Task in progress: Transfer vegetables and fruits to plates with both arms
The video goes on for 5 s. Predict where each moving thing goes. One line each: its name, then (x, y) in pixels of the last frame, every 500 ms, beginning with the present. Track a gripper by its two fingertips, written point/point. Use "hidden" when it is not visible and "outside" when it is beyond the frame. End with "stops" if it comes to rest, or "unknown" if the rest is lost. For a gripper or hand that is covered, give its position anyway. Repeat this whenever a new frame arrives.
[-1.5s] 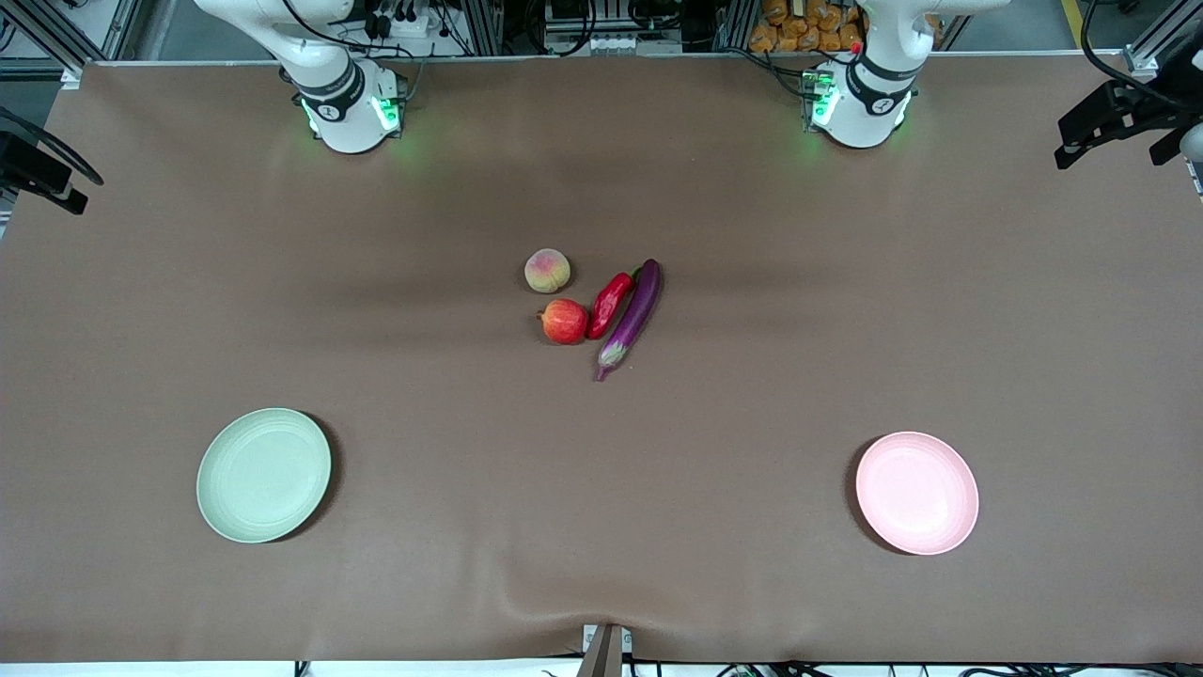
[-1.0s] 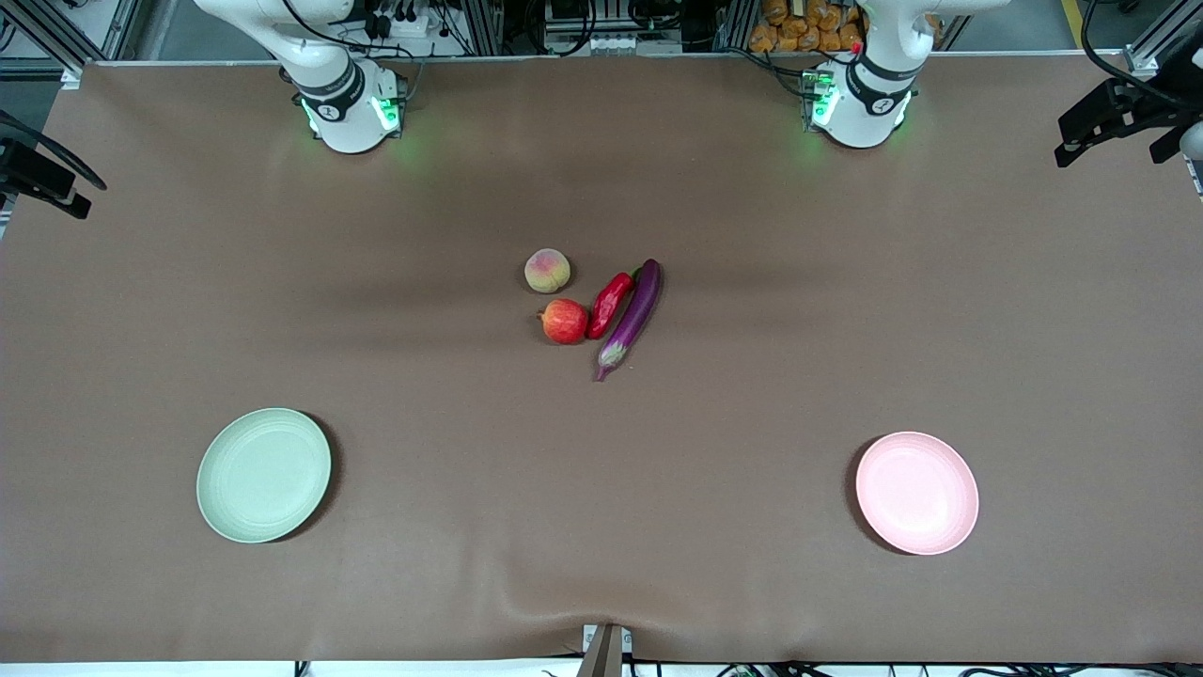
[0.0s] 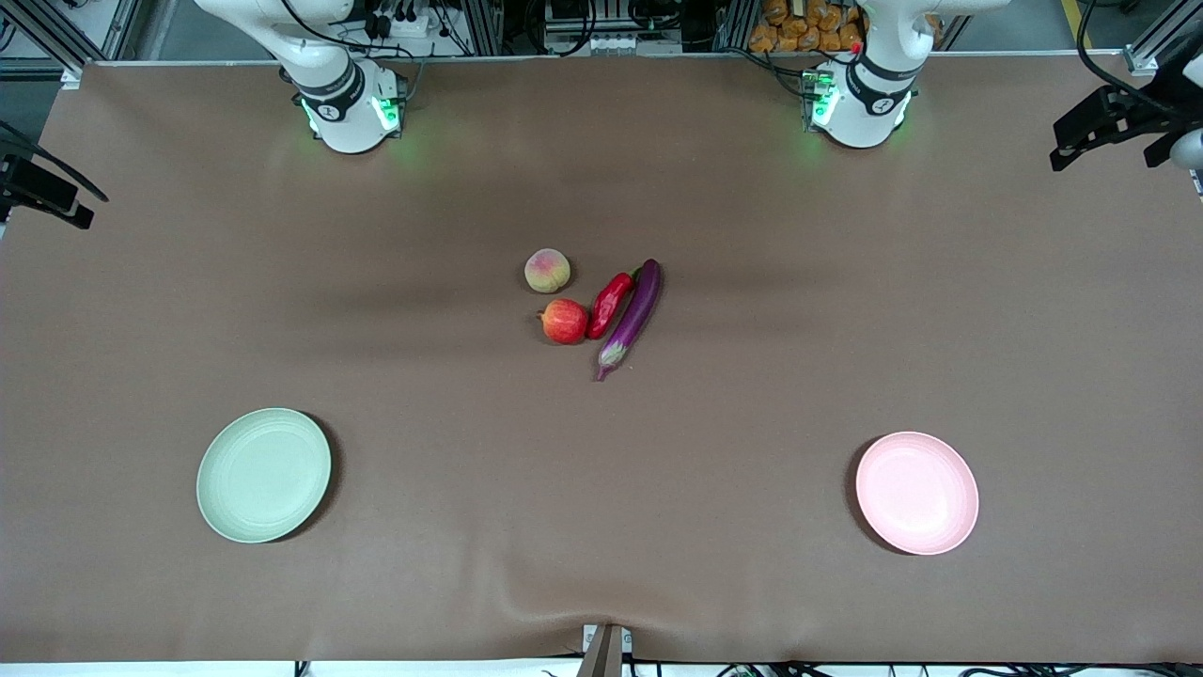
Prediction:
purple eggplant: (630, 316) (630, 316) (630, 316) (630, 316) (630, 316) (630, 316) (630, 316) (632, 319) (643, 332) (747, 367) (906, 404)
robot's left gripper: (1055, 167)/(1140, 162) (998, 185)/(1081, 186) (800, 237)/(871, 245) (659, 287)/(719, 291) (636, 285)/(688, 290) (630, 292)/(678, 299) (628, 298)/(674, 306) (628, 302)/(666, 308) (635, 310)/(655, 313) (724, 335)/(747, 336) (908, 380)/(932, 384)
robot's right gripper: (11, 215)/(89, 222) (48, 237)/(126, 238) (198, 249)/(271, 235) (345, 265)/(404, 240) (425, 276)/(476, 246) (469, 285)/(514, 255) (495, 280)/(539, 253) (496, 276)/(539, 250) (516, 271)/(559, 246) (525, 280)/(566, 258) (528, 282)/(564, 262)

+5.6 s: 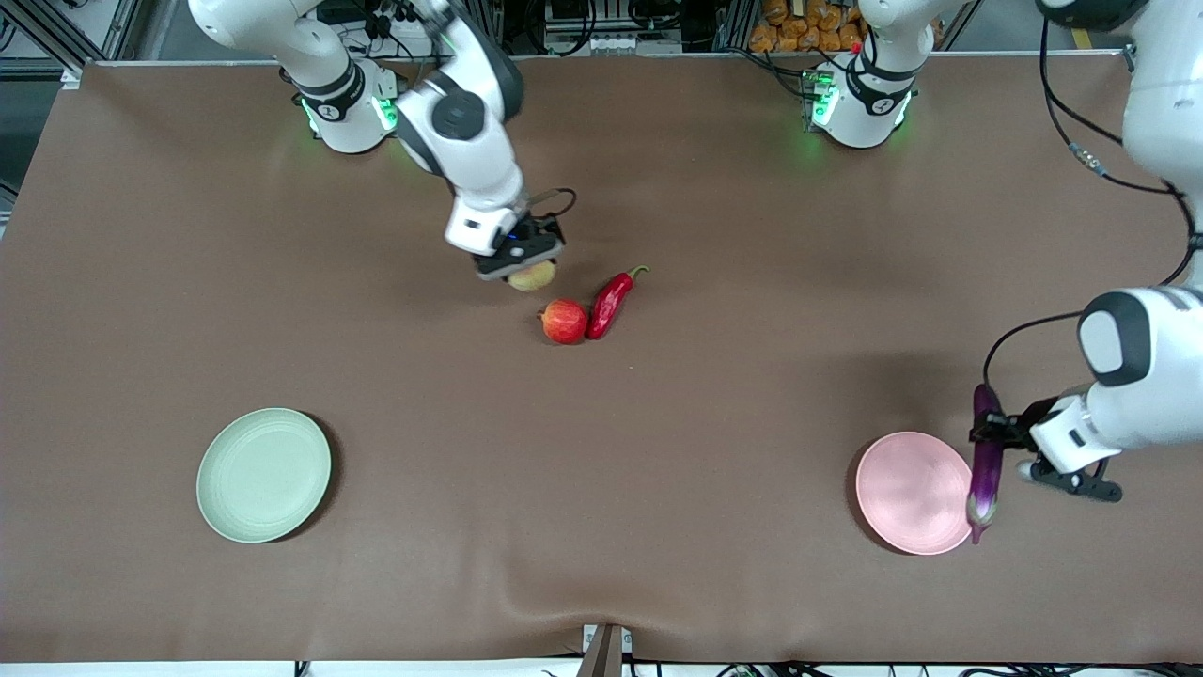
peach: (530, 269) (399, 276) (238, 357) (213, 430) (229, 462) stops
purple eggplant: (985, 459) (953, 496) (942, 498) (947, 498) stops
robot's left gripper: (972, 439)/(994, 445) (942, 473)/(964, 478) (931, 478)/(952, 482) (936, 478)/(959, 482) (929, 475)/(981, 482) (897, 455)/(954, 463) (777, 371)/(831, 388) (674, 282)/(718, 311) (618, 265)/(660, 288) (599, 278)/(639, 298) (601, 283)/(634, 300)
robot's right gripper: (504, 276)/(547, 259) (370, 277)/(424, 268) (215, 356)/(269, 350) (186, 433)/(236, 428) (204, 467)/(251, 463) (196, 471)/(248, 468) (177, 478)/(234, 468) (240, 452)/(292, 414) (327, 435)/(362, 379) (412, 407)/(435, 348) (446, 396)/(463, 337)

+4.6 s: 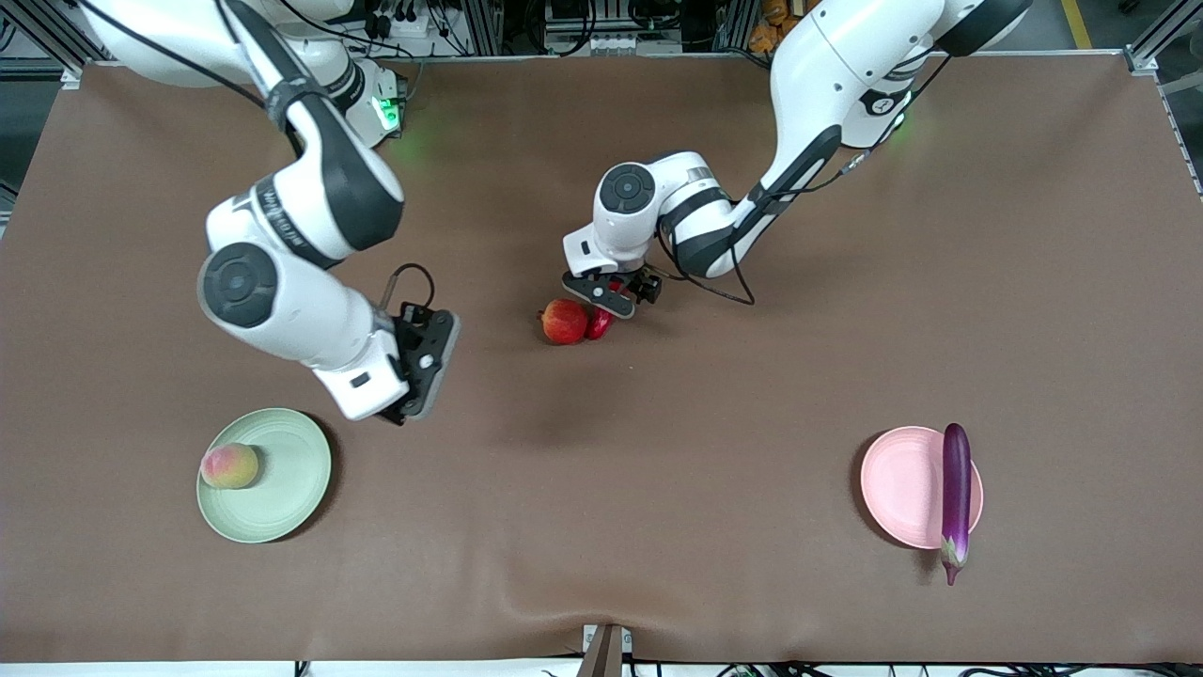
red pomegranate: (564, 322) (564, 322) (564, 322) (564, 322) (564, 322) (564, 322) (564, 322) (563, 323) (562, 327) (484, 349) (337, 405)
red chili pepper: (611, 303) (619, 311) (627, 319) (744, 374) (859, 431) (903, 465) (894, 477) stops
robot's left gripper: (598, 277)/(638, 297) (601, 286)/(631, 301) (612, 296)/(628, 304) (729, 358)/(750, 362) (862, 412)/(884, 414) (891, 448)/(912, 451) (890, 461)/(910, 465) (886, 466)/(934, 474) (955, 440)/(1028, 446) (1046, 307)/(1133, 301) (1041, 248)/(1130, 238)
robot's right gripper: (420, 404)/(441, 345) (446, 396)/(463, 338) (454, 393)/(470, 336) (480, 382)/(496, 328) (540, 347)/(553, 298) (557, 344)/(569, 298) (564, 343)/(578, 300) (555, 343)/(570, 301) (553, 345)/(566, 308) (464, 365)/(493, 328) (298, 412)/(345, 386)

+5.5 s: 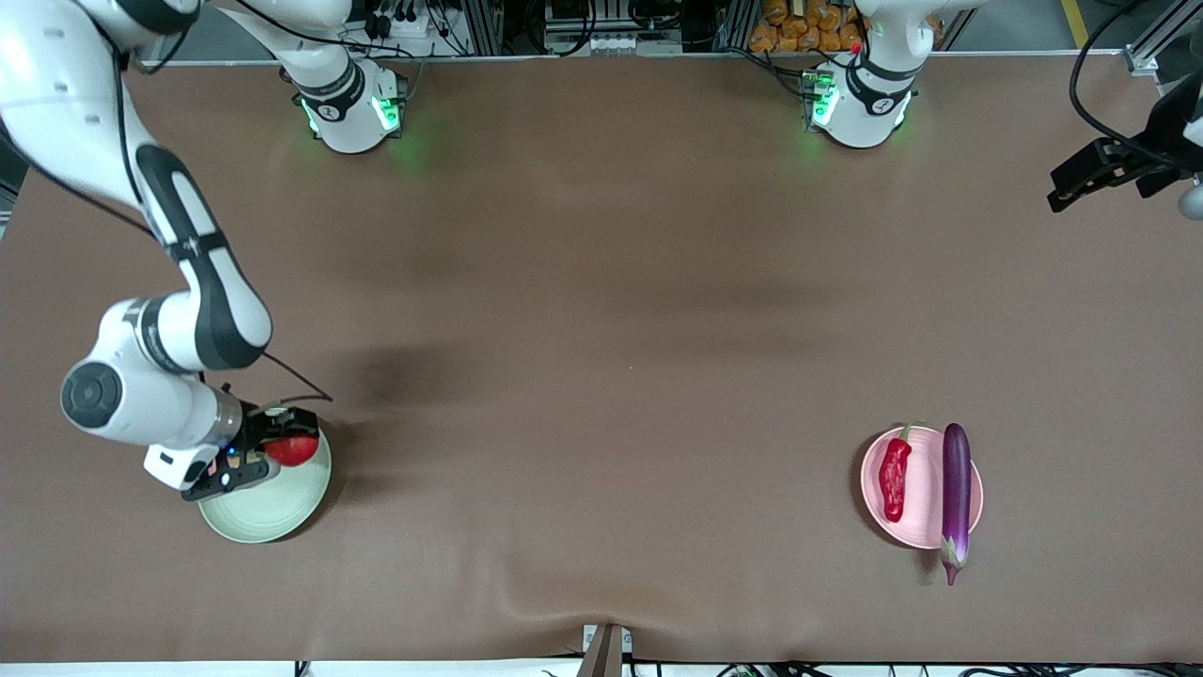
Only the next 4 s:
robot's left gripper: (1053, 207)/(1134, 193) (1031, 201)/(1112, 190) (1036, 201)/(1117, 190) (1037, 201)/(1118, 190) (1043, 201)/(1124, 189) (1043, 202)/(1124, 190) (1046, 201)/(1126, 189) (1046, 194)/(1127, 181) (1038, 186)/(1117, 177)
robot's right gripper: (270, 447)/(313, 433) (266, 455)/(309, 449) (231, 476)/(283, 469) (149, 441)/(212, 435) (56, 312)/(126, 313) (68, 234)/(140, 236) (44, 178)/(119, 180) (42, 181)/(118, 184) (33, 182)/(111, 185)

